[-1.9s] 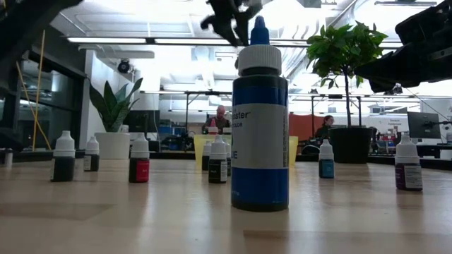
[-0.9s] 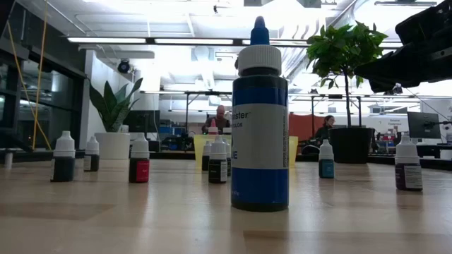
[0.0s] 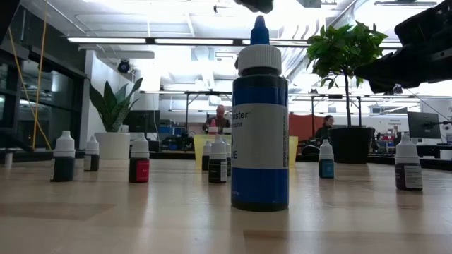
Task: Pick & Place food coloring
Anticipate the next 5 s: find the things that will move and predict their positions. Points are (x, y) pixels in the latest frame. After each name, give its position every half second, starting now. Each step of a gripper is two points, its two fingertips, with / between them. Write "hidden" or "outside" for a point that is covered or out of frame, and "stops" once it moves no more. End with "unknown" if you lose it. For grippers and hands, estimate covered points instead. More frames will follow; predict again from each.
large blue food coloring bottle: (260, 119) (260, 119) (260, 119) (260, 119) (261, 119) (262, 119) (263, 102) (270, 39) (275, 53) (260, 74) (256, 94)
robot's left gripper: (264, 10)/outside (259, 39)/(228, 16) (275, 51)/(225, 23) (286, 74)/(242, 54) (288, 84)/(244, 66) (277, 87)/(247, 75) (271, 78)/(259, 70) (271, 13)/outside (272, 49)/(281, 41) (257, 67)/(262, 63) (253, 81)/(258, 80)

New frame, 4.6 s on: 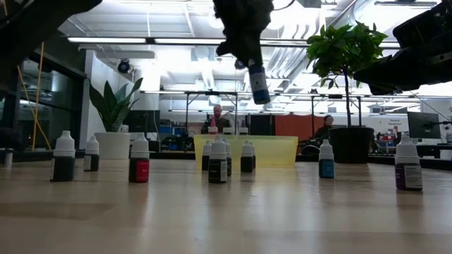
large blue food coloring bottle: (256, 77) (256, 98) (257, 115) (246, 124) (235, 134) (225, 138) (220, 125) (213, 98) (211, 112) (209, 134) (210, 136)
robot's left gripper: (254, 71)/(259, 68) (254, 88)/(258, 87) (256, 105)/(260, 105) (254, 115)/(258, 115) (239, 123)/(243, 123) (223, 125)/(228, 125) (219, 114)/(224, 114) (212, 88)/(217, 87) (210, 103)/(215, 102) (209, 121)/(213, 121) (209, 126)/(214, 127)

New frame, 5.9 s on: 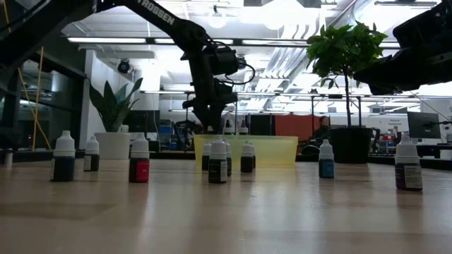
small dark bottle with white cap: (92, 155) (92, 155) (92, 155) (92, 155) (92, 155) (92, 155) (92, 155) (92, 155) (93, 155) (125, 113) (159, 90)
robot's left gripper: (211, 133)/(216, 133) (210, 132)/(217, 133) (209, 109)/(216, 109) (182, 66)/(191, 62) (149, 78)/(159, 72) (88, 115)/(95, 112) (91, 134)/(98, 131) (88, 150)/(95, 150) (90, 150)/(93, 150) (115, 116)/(116, 116) (166, 79)/(167, 78)

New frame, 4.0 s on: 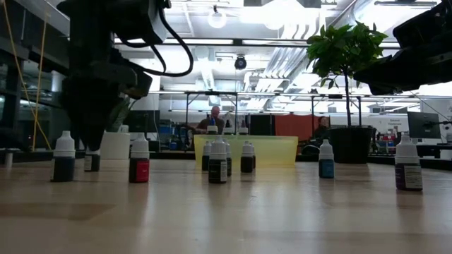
small dark bottle with white cap: (93, 155) (125, 113) (159, 90) (193, 101) (212, 126) (214, 140) hidden hidden hidden hidden hidden
robot's left gripper: (90, 150)/(93, 150) (115, 116)/(116, 116) (166, 79)/(167, 78) (201, 94)/(202, 94) (215, 119)/(216, 120) (211, 138)/(213, 139) (210, 150)/(212, 150) (208, 150)/(213, 151) (212, 145)/(219, 146) (215, 126)/(222, 126) (231, 87)/(238, 85)

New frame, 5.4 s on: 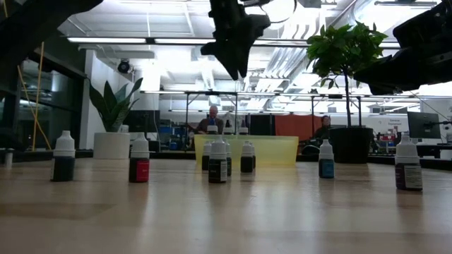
small dark red bottle with white cap: (251, 156) (251, 156) (251, 156) (251, 156) (251, 156) (251, 156) (247, 149) (239, 132) (230, 116) (228, 133) hidden
robot's left gripper: (236, 80)/(243, 78) (237, 107)/(248, 103) (246, 132)/(258, 130) (245, 148)/(257, 148) (247, 152)/(258, 152) (247, 153)/(251, 153) (250, 147)/(251, 147) (248, 101)/(250, 100) (231, 104)/(233, 104) (229, 129)/(231, 129) (221, 142)/(223, 143)

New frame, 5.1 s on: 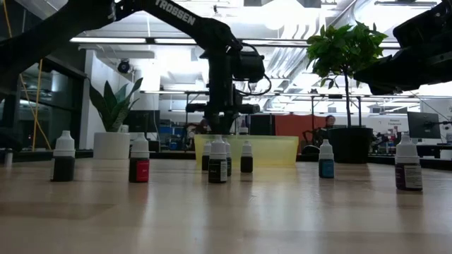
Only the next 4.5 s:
robot's left gripper: (220, 143)/(223, 144) (221, 147)/(224, 147) (220, 146)/(226, 147) (219, 146)/(226, 147) (225, 142)/(232, 143) (232, 111)/(238, 110) (201, 71)/(206, 70) (137, 73)/(139, 66) (91, 100)/(75, 87) (94, 114)/(57, 108)

